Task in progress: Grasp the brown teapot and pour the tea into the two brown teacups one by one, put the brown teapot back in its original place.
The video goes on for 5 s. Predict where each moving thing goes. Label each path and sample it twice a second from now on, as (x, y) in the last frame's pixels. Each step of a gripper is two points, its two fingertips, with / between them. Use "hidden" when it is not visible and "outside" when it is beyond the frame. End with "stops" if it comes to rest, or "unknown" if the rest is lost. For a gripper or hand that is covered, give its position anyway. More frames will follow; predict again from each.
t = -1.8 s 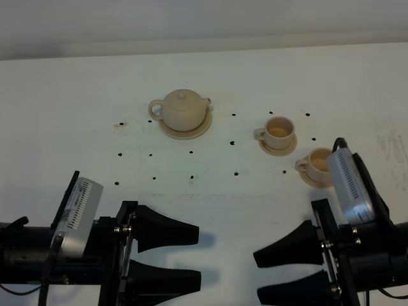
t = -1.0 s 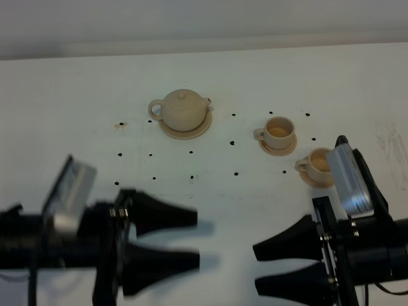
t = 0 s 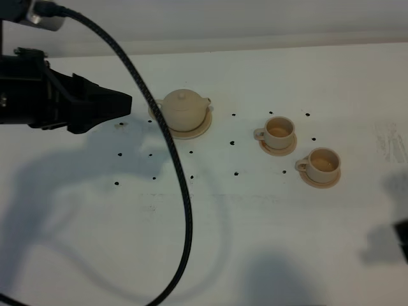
left gripper: (126, 102)/(131, 106) (139, 87)/(144, 91) (156, 79)/(160, 83) (163, 65)/(167, 69) (159, 57)/(164, 62) (152, 65)/(157, 76) (163, 82)/(168, 92) (157, 92)/(160, 105) (152, 102)/(152, 119) (147, 108)/(144, 127) (141, 104)/(133, 124)

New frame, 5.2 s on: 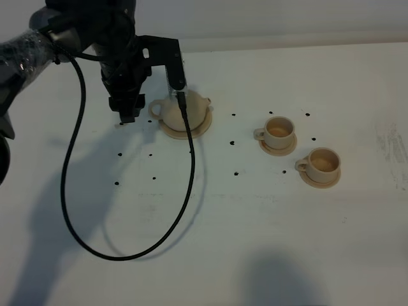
left gripper: (138, 103)/(128, 122) (154, 106)/(146, 125) (160, 110)/(151, 129) (160, 115)/(153, 134) (160, 120)/(154, 138) (153, 117)/(164, 125) (152, 121)/(169, 128) (151, 123)/(170, 132) (150, 115)/(169, 124) (149, 112)/(169, 120) (151, 116)/(171, 124)

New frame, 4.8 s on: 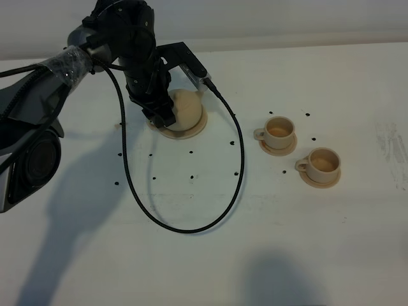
brown teapot: (179, 110) (180, 109) (182, 108) (184, 105) (192, 96) (220, 88) (282, 101) (297, 108) (302, 120) (299, 124) (295, 124)
left gripper: (151, 117)/(170, 124) (151, 115)/(171, 122) (155, 114)/(171, 121) (161, 113)/(169, 121) (168, 106)/(174, 114) (189, 101)/(190, 110) (248, 119)/(245, 130) (252, 122)/(247, 133) (260, 135)/(255, 146) (259, 139)/(254, 150) (256, 137)/(249, 147)

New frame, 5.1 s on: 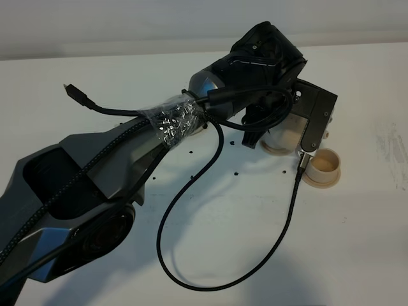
brown teapot: (294, 124) (299, 124) (302, 124) stops
left gripper: (255, 137)/(248, 147) (257, 136)/(250, 145) (258, 135)/(251, 144) (257, 132)/(249, 141) (257, 131)/(249, 139) stops

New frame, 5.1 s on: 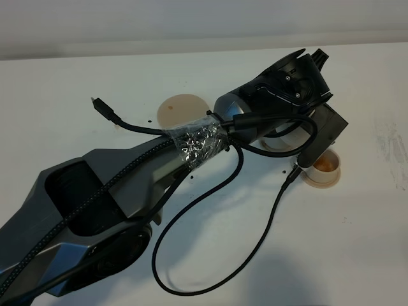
brown teapot: (304, 124) (306, 123) (305, 122) (305, 120) (307, 118) (309, 115) stops
left gripper: (258, 129)/(250, 136) (259, 125)/(252, 133) (260, 121)/(252, 128) (261, 116)/(253, 124) (263, 110)/(255, 117) (265, 104)/(258, 111) (268, 99)/(260, 106) (269, 96)/(262, 103) (270, 94)/(263, 101) (271, 94)/(263, 101) (269, 99)/(261, 106)

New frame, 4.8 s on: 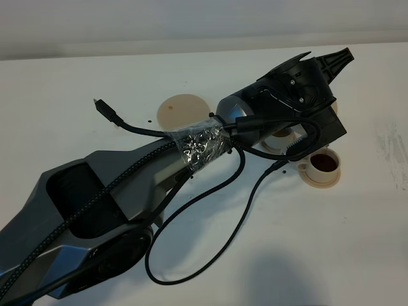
brown teapot: (312, 112) (309, 117) (311, 124) (309, 133) (314, 157) (322, 158) (315, 168) (288, 142) (260, 116) (237, 101) (237, 100)
left gripper: (271, 94)/(263, 101) (264, 109)/(257, 116) (263, 124)/(256, 132) (266, 141)/(259, 150) (283, 170)/(280, 182) (302, 179)/(307, 190) (299, 189)/(305, 200) (269, 161)/(273, 172) (239, 134)/(241, 145) (215, 119)/(213, 130) (212, 118)/(206, 128)

